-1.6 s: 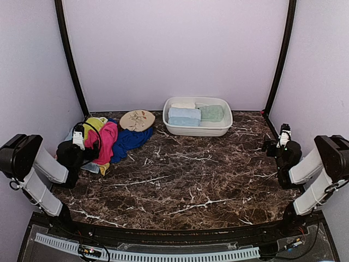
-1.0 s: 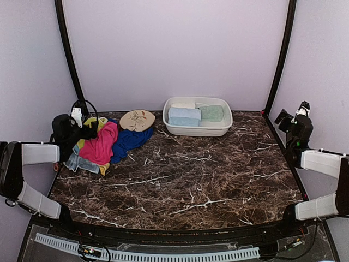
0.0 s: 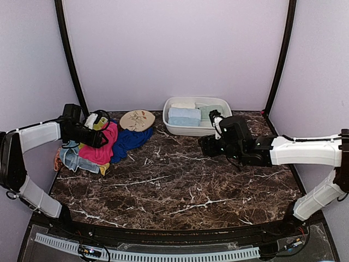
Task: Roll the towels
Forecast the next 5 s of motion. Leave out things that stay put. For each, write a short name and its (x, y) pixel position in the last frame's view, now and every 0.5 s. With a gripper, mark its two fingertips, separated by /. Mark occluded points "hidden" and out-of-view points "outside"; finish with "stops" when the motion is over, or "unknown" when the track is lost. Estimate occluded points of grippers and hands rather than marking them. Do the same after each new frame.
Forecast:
pink towel: (101, 144) (112, 140) (124, 137) (135, 133) (143, 154) (150, 179) (152, 187) (152, 187) (152, 187) (152, 187) (152, 184)
left gripper: (104, 134)/(108, 142) (107, 117)/(109, 123) (109, 99)/(110, 104) (111, 82)/(111, 85) (111, 107)/(110, 111) (109, 139)/(108, 145) (112, 152)/(111, 159) (115, 156)/(113, 163) (115, 158)/(112, 165) (112, 158)/(109, 165) (114, 160)/(111, 167)
right gripper: (201, 148)/(199, 140) (201, 145)/(199, 136) (202, 141)/(199, 132) (203, 137)/(200, 129) (181, 170)/(176, 162) (154, 209)/(148, 202) (154, 209)/(147, 201) (169, 186)/(163, 177) (162, 191)/(157, 183) (143, 215)/(135, 208) (151, 207)/(145, 200)

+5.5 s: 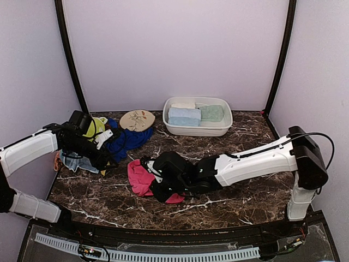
pink towel: (152, 182) (153, 184) (153, 187) (158, 184) (181, 172) (190, 172) (192, 171) (187, 168) (187, 162) (194, 166) (194, 177)
left gripper: (116, 162)/(113, 169) (128, 175)/(124, 181) (136, 184)/(133, 190) (132, 179)/(129, 185) (134, 172)/(130, 178) (147, 200)/(143, 206) (141, 200)/(139, 203) (128, 180)/(126, 183) (114, 162)/(112, 165) (104, 170)/(102, 173) (115, 177)/(113, 180)
right gripper: (158, 199)/(154, 194) (163, 205)/(158, 200) (169, 209)/(163, 204) (182, 180)/(180, 176) (224, 144)/(223, 140) (238, 145)/(238, 142) (238, 146)/(238, 143) (241, 139)/(240, 135) (253, 128)/(253, 125) (263, 125)/(263, 121) (239, 140)/(238, 137)

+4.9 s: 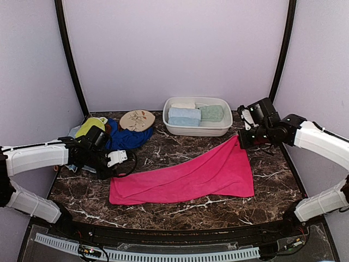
pink towel: (194, 177) (195, 177) (195, 177) (195, 177) (195, 177) (195, 177) (195, 177) (193, 177) (188, 178) (183, 178) (181, 176)
left gripper: (115, 175)/(112, 178) (122, 190)/(119, 195) (121, 193)/(118, 199) (121, 193)/(118, 198) (121, 194)/(118, 198) (121, 195)/(118, 199) (122, 195)/(119, 199) (118, 175)/(116, 178) (110, 166)/(108, 168) (101, 158)/(99, 161) (99, 149)/(98, 152)
right gripper: (239, 140)/(238, 137) (237, 139)/(236, 136) (237, 139)/(237, 135) (237, 139)/(236, 136) (236, 139)/(236, 136) (237, 139)/(236, 135) (237, 139)/(237, 136) (239, 138)/(239, 135) (245, 138)/(245, 134) (252, 137)/(252, 134) (255, 137)/(254, 134)

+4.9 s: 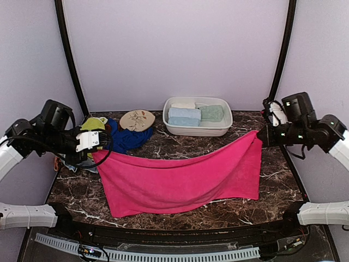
pink towel: (180, 179) (183, 168) (183, 165) (183, 170) (183, 177) (183, 179) (183, 180) (183, 180) (182, 180) (181, 181) (180, 182)
left gripper: (94, 152)/(93, 155) (112, 141)/(111, 144) (115, 142)/(114, 145) (114, 153)/(112, 156) (113, 169)/(112, 172) (114, 178)/(112, 180) (114, 183)/(112, 186) (113, 186)/(111, 190) (114, 182)/(112, 186) (117, 187)/(115, 190) (114, 187)/(112, 191)
right gripper: (257, 136)/(257, 133) (246, 139)/(245, 136) (245, 139)/(244, 136) (244, 150)/(243, 147) (246, 168)/(245, 165) (248, 178)/(248, 175) (249, 186)/(248, 182) (251, 190)/(251, 185) (251, 181)/(250, 175) (248, 193)/(247, 189) (245, 183)/(244, 179)

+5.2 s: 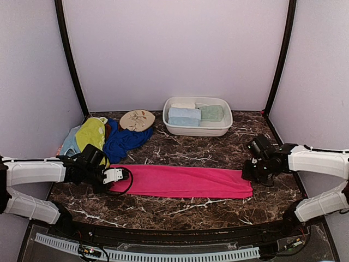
left gripper: (112, 187)/(110, 191) (118, 182)/(114, 186) (115, 188)/(113, 192) (113, 187)/(111, 191) (115, 187)/(112, 191) (112, 191)/(110, 194) (112, 192)/(110, 195) (111, 191)/(109, 194) (111, 186)/(108, 191) (116, 185)/(113, 190) (110, 192)/(107, 196)
right gripper: (244, 178)/(243, 174) (242, 176)/(241, 173) (247, 173)/(246, 169) (248, 178)/(246, 173) (246, 188)/(244, 184) (247, 187)/(246, 184) (250, 182)/(249, 179) (254, 180)/(252, 176) (252, 172)/(250, 167) (238, 173)/(236, 168) (237, 165)/(236, 162)

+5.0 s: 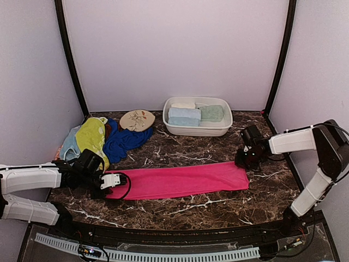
pink towel: (176, 181) (177, 181) (177, 181) (183, 180) (193, 179) (192, 177) (188, 177) (181, 178) (178, 179) (176, 180) (174, 181)
left gripper: (110, 192)/(107, 196) (119, 178)/(116, 183) (113, 189)/(110, 194) (115, 190)/(112, 195) (119, 189)/(115, 194) (118, 184)/(114, 190) (117, 182)/(113, 188) stops
right gripper: (237, 165)/(236, 162) (243, 166)/(240, 163) (239, 171)/(238, 167) (242, 169)/(241, 166) (244, 161)/(242, 158) (227, 155)/(225, 152) (202, 155)/(201, 151) (172, 159)/(171, 155) (158, 168)/(157, 165) (148, 173)/(146, 170) (140, 175)/(137, 172)

